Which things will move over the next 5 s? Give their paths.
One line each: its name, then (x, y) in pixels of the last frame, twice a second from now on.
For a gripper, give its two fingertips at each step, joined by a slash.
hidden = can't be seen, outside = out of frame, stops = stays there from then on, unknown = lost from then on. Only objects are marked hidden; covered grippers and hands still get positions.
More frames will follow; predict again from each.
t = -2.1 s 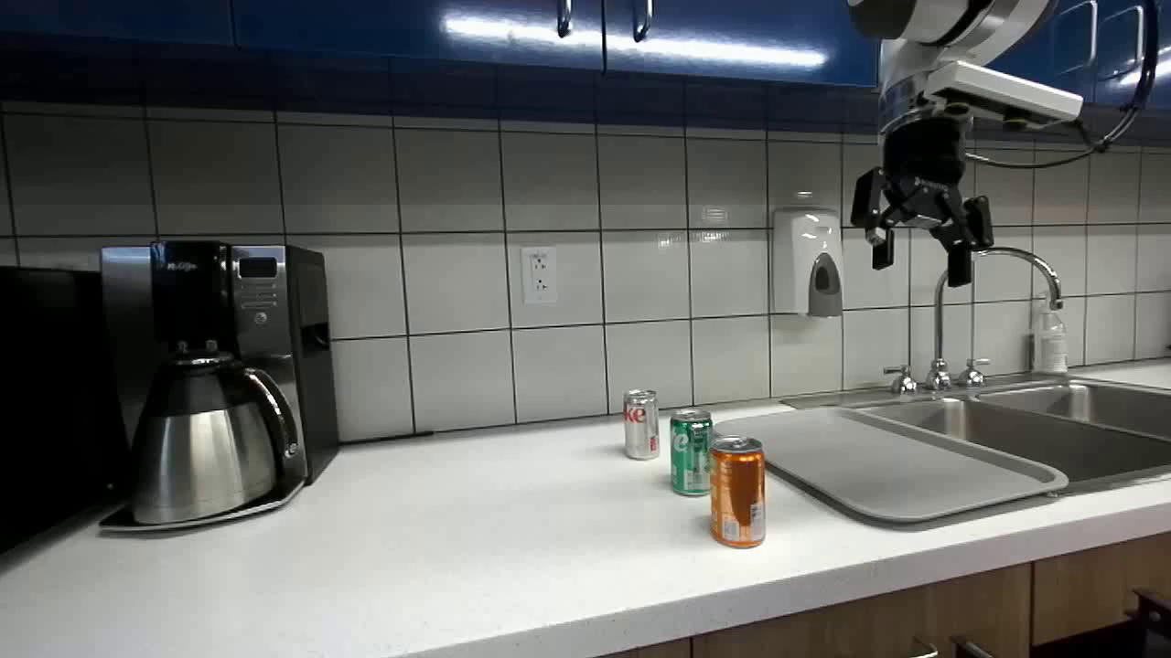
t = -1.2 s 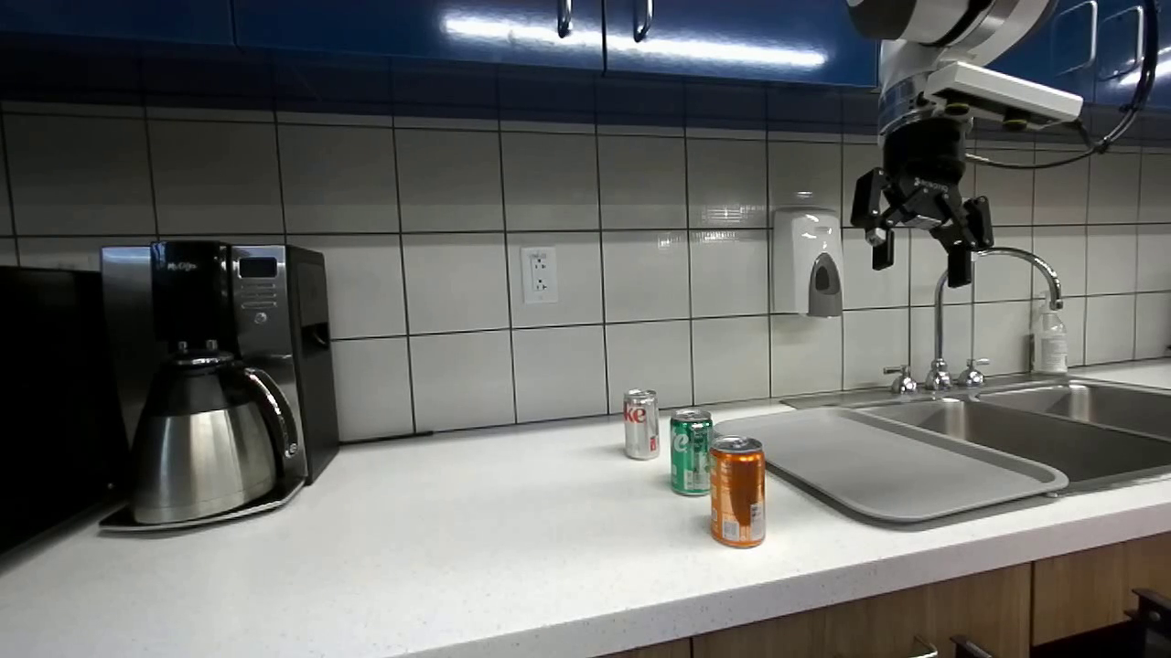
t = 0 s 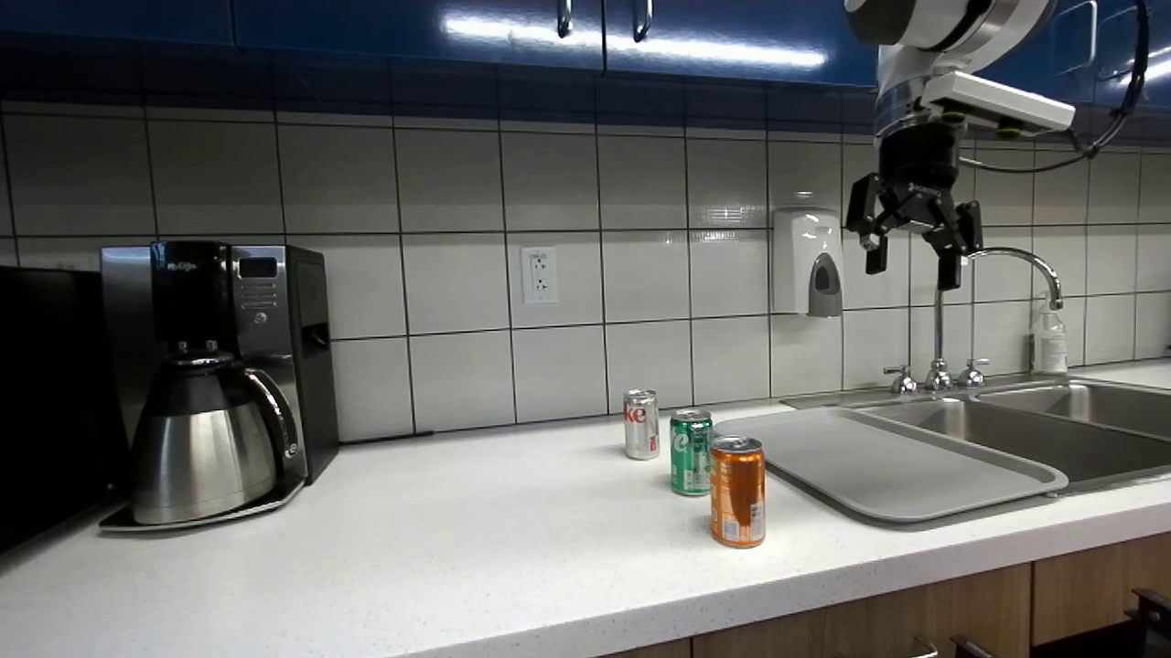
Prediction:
gripper: (946, 289)/(882, 274) (918, 304)/(862, 292) (901, 327)/(855, 319) (871, 332)/(834, 327) (832, 330)/(800, 327) (799, 338)/(770, 337) (780, 360)/(749, 364) (767, 373)/(731, 381) (747, 382)/(704, 392) (741, 387)/(697, 398) (742, 389)/(699, 400)

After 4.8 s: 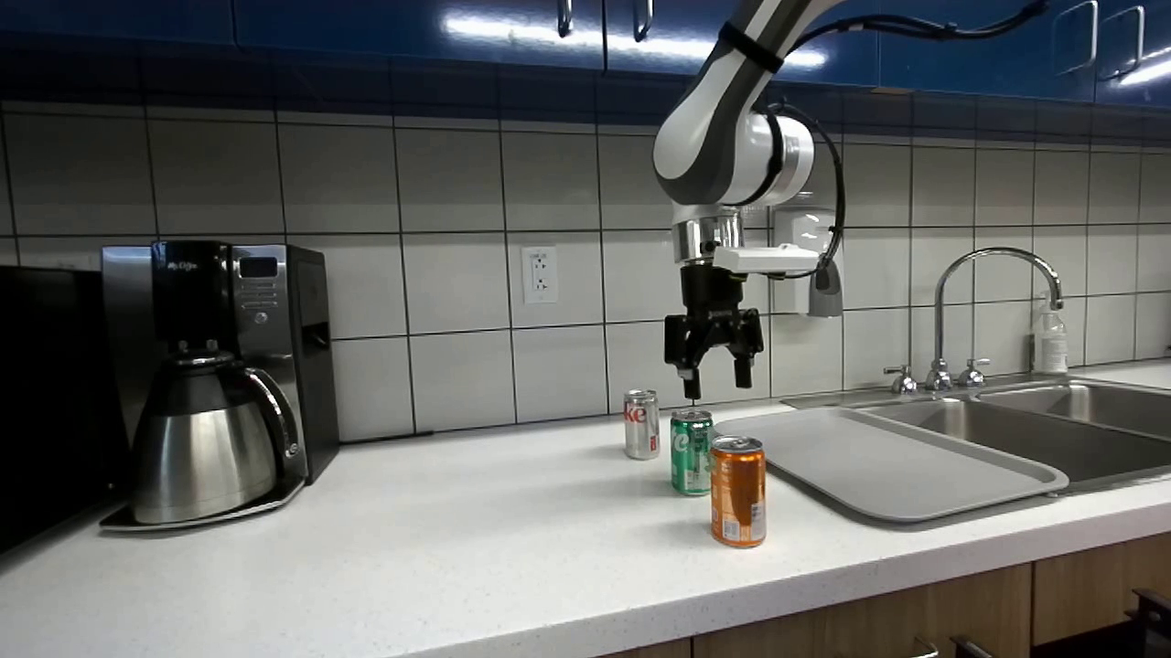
green soda can: (692, 451) (692, 451) (692, 451) (692, 451) (692, 451) (692, 451) (692, 451) (693, 451) (696, 450) (705, 443) (719, 431)
gripper: (741, 387)/(697, 398) (745, 394)/(704, 408) (732, 406)/(693, 421) (709, 413)/(670, 428) (697, 421)/(659, 436) (699, 426)/(663, 444) (703, 431)/(668, 450) (700, 441)/(677, 454) (702, 440)/(679, 453) (706, 432)/(681, 445) (719, 418)/(693, 430)

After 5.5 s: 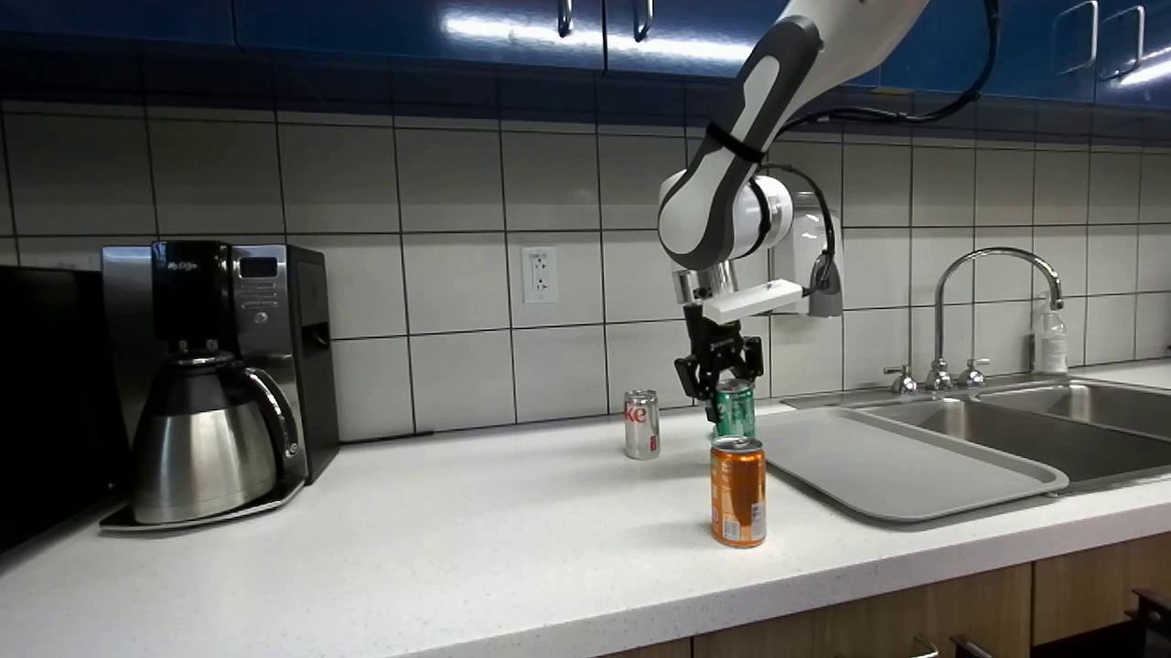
green soda can: (734, 419) (760, 414) (789, 411) (826, 411) (860, 415) (881, 420) (889, 420) stops
gripper: (745, 408)/(717, 421) (772, 404)/(742, 416) (801, 400)/(769, 412) (841, 402)/(808, 413) (873, 404)/(839, 416) (897, 409)/(862, 421) (905, 405)/(859, 420) (905, 399)/(851, 416) (905, 389)/(849, 405) (922, 378)/(864, 394) (923, 354)/(867, 371)

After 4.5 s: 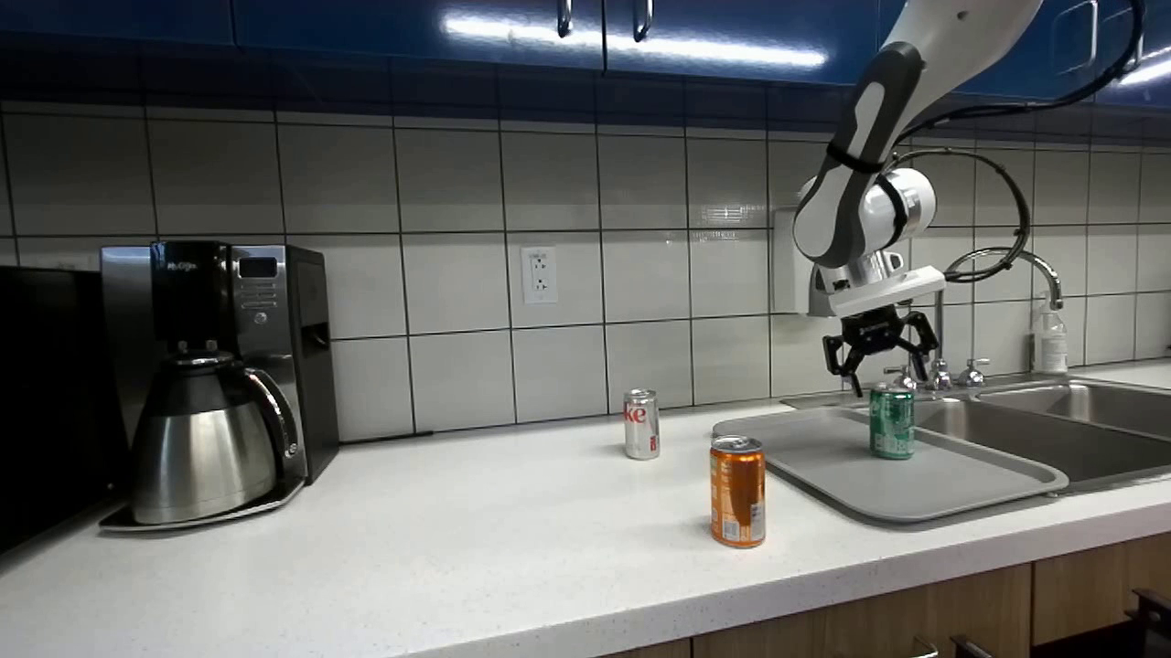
gripper: (921, 379)/(863, 395) (925, 355)/(868, 372) (887, 343)/(833, 359) (829, 349)/(778, 359) (830, 350)/(779, 359) (822, 351)/(772, 360) (781, 362)/(735, 371) (746, 358)/(704, 366) (702, 355)/(663, 358) (674, 354)/(638, 357) (657, 367)/(623, 372)

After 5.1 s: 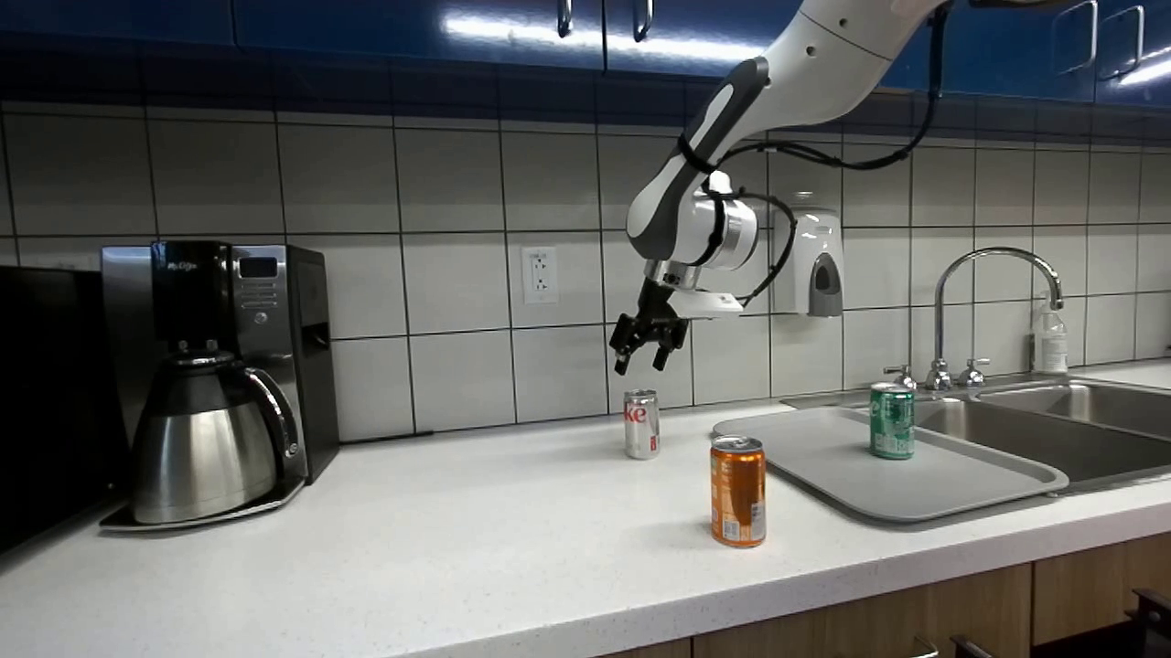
silver Diet Coke can: (640, 424) (640, 424) (640, 424) (640, 424) (640, 424) (641, 423) (642, 422) (642, 416) (641, 396) (657, 390) (686, 386)
gripper: (656, 368)/(623, 373) (645, 373)/(615, 380) (641, 387)/(613, 394) (646, 401)/(618, 409) (650, 407)/(624, 416) (647, 415)/(630, 422) (648, 415)/(631, 421) (650, 406)/(632, 412) (648, 386)/(631, 392) (665, 381)/(648, 387) (694, 377)/(676, 384)

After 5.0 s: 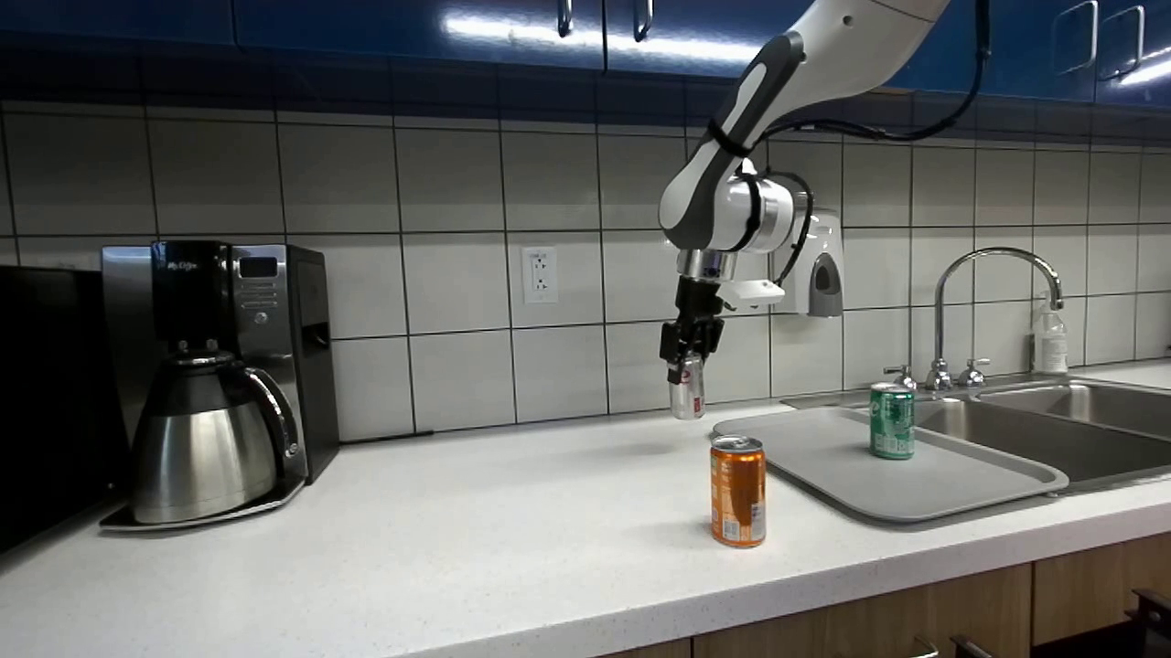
silver Diet Coke can: (686, 386) (719, 386) (740, 394) (760, 403) (778, 411) stops
gripper: (694, 377)/(676, 384) (727, 376)/(708, 383) (759, 380)/(739, 387) (782, 389)/(760, 396) (785, 401)/(764, 409) (787, 395)/(758, 405) (784, 386)/(752, 397) (771, 371)/(739, 382) (753, 350)/(719, 360) (733, 332)/(695, 342) (730, 329)/(690, 339)

